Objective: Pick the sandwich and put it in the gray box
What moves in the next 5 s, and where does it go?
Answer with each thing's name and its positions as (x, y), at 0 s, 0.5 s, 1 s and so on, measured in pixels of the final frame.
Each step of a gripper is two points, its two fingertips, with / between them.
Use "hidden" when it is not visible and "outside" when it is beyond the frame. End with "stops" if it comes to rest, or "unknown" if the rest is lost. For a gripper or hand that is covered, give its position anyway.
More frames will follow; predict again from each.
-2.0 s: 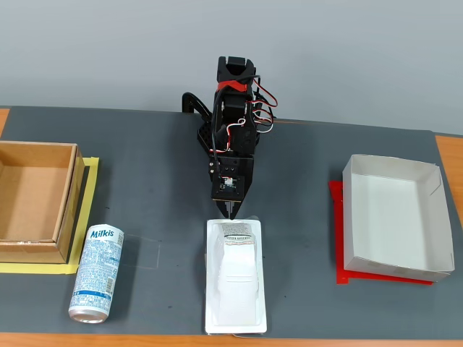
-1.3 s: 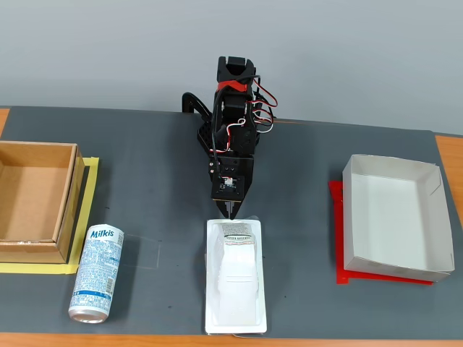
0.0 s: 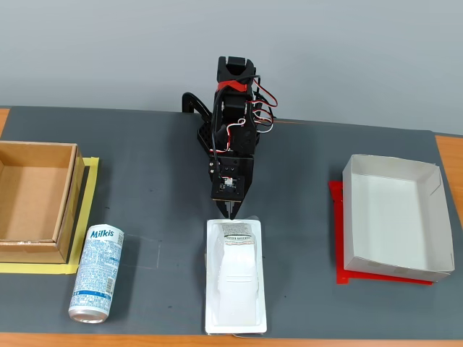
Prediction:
gripper: (229, 219)/(229, 219) (229, 219)/(229, 219) (229, 219)/(229, 219) (229, 219)/(229, 219) (229, 219)/(229, 219) (231, 219)/(230, 219) (243, 205)/(243, 205) (247, 197)/(232, 198) (250, 206)/(206, 210) (261, 227)/(212, 237) (263, 247)/(214, 258)

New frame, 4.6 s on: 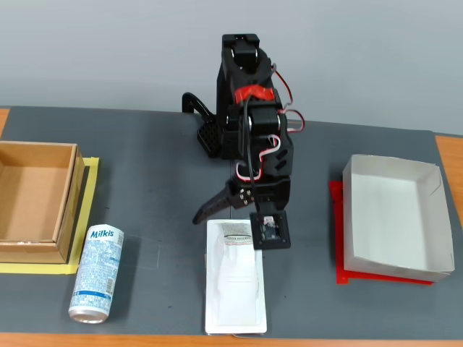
sandwich in white plastic package: (236, 275) (236, 275) (236, 275) (236, 275) (238, 274) (238, 276) (240, 275) (252, 267) (263, 259) (293, 242) (348, 211)
gripper: (262, 232)/(213, 242) (262, 250)/(213, 261) (264, 260)/(217, 273) (263, 260)/(217, 273) (263, 263)/(238, 270) (261, 263)/(241, 269) (261, 263)/(247, 267) (272, 250)/(259, 254) (275, 234)/(262, 237) (298, 212)/(285, 216) (363, 169)/(356, 177)

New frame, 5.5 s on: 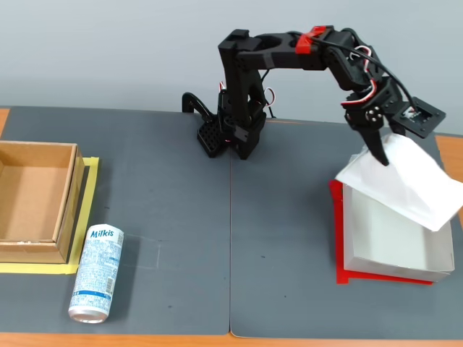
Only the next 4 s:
sandwich in white plastic package: (404, 181) (427, 182) (424, 194) (402, 213) stops
gripper: (401, 148)/(395, 158) (429, 147)/(420, 158) (425, 159)/(415, 170) (424, 162)/(405, 181) (383, 177)/(364, 189) (303, 186)/(303, 186) (264, 194)/(263, 194) (246, 205)/(245, 205) (232, 216)/(232, 216)

